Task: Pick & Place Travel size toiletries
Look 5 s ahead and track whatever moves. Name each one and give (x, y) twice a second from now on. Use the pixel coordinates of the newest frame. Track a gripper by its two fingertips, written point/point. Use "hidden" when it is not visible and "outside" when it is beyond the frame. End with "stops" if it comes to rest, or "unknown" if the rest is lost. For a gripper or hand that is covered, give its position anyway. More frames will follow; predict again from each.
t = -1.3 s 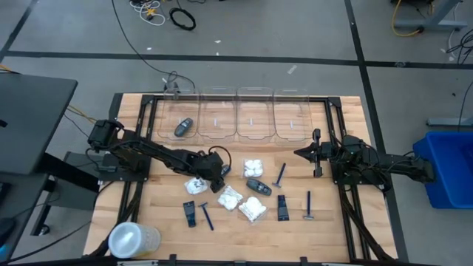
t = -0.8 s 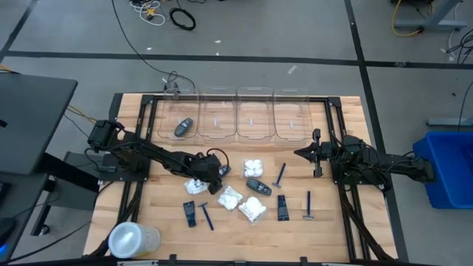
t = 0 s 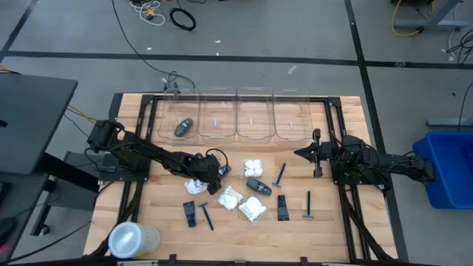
dark grey toiletry bottle: (222, 173) (222, 173) (222, 173) (222, 174) (223, 175) (224, 176) (222, 171) (215, 159) (207, 147) (199, 135) (191, 123)
robot's left gripper: (212, 169)/(220, 181) (214, 170)/(220, 180) (215, 171)/(220, 180) (215, 172)/(219, 180) (216, 172)/(220, 181) (217, 173)/(220, 182) (216, 169)/(219, 178) (207, 155)/(211, 164) (202, 151)/(206, 160) (189, 128)/(195, 135) (184, 120)/(191, 126)

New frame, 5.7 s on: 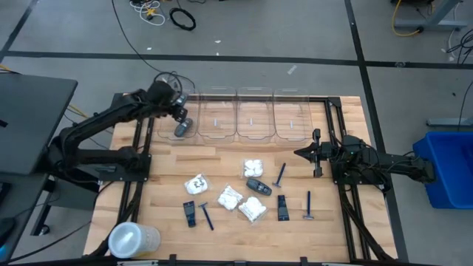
dark grey toiletry bottle: (179, 103) (176, 98) (178, 103) (178, 106) (178, 109) (178, 112) (177, 117) (177, 118) (177, 118) hidden (177, 118)
robot's left gripper: (173, 104)/(181, 108) (170, 106)/(179, 110) (170, 109)/(178, 113) (169, 111)/(178, 116) (169, 111)/(178, 115) (169, 110)/(178, 115) (169, 110)/(179, 116) (171, 109)/(182, 116) (177, 113)/(187, 120) (184, 122)/(193, 131) (189, 132)/(196, 142)

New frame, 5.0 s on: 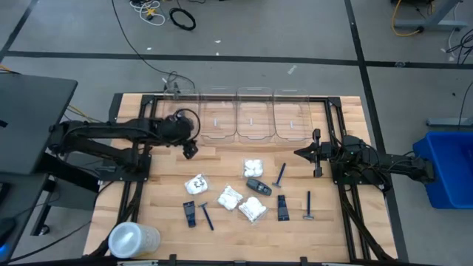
robot's left gripper: (189, 132)/(196, 142) (191, 141)/(198, 152) (192, 143)/(200, 156) (193, 148)/(200, 160) (197, 148)/(204, 162) (203, 150)/(210, 164) (203, 154)/(210, 167) (202, 158)/(210, 170) (206, 166)/(209, 181) (213, 177)/(207, 192) (219, 183)/(210, 195)

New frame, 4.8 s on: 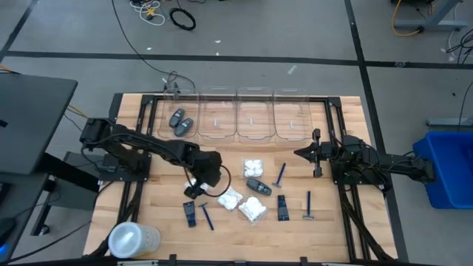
robot's left gripper: (217, 182)/(208, 195) (220, 182)/(211, 194) (217, 185)/(209, 195) (215, 186)/(208, 194) (214, 186)/(209, 192) (213, 186)/(210, 191) (213, 187)/(211, 189) (212, 187)/(212, 187) (212, 187)/(212, 187) (214, 184)/(214, 184) (214, 182)/(213, 182)

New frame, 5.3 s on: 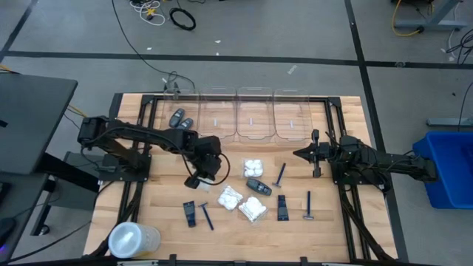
clear bag of white items: (203, 182) (205, 176) (216, 155) (218, 136) (215, 116) (217, 112) (220, 112) stops
robot's left gripper: (213, 180)/(213, 180) (213, 174)/(213, 174) (223, 150)/(223, 150) (223, 127)/(223, 127) (218, 104)/(218, 105) (218, 95)/(218, 95) (223, 103)/(223, 103) (223, 103)/(223, 105) (220, 105)/(222, 109) (222, 107)/(224, 112) (223, 119)/(224, 126)

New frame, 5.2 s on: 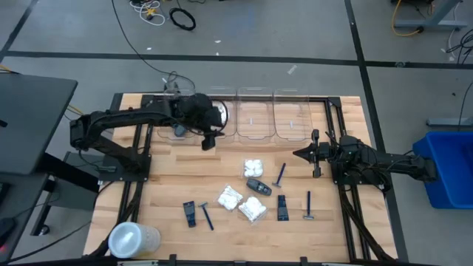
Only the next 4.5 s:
robot's left gripper: (223, 128)/(224, 135) (222, 144)/(222, 152) (214, 161)/(211, 168) (208, 168)/(204, 175) (204, 181)/(199, 187) (200, 192)/(194, 197) (199, 201)/(190, 207) (192, 213)/(180, 219) (187, 216)/(175, 221) (191, 218)/(180, 223)

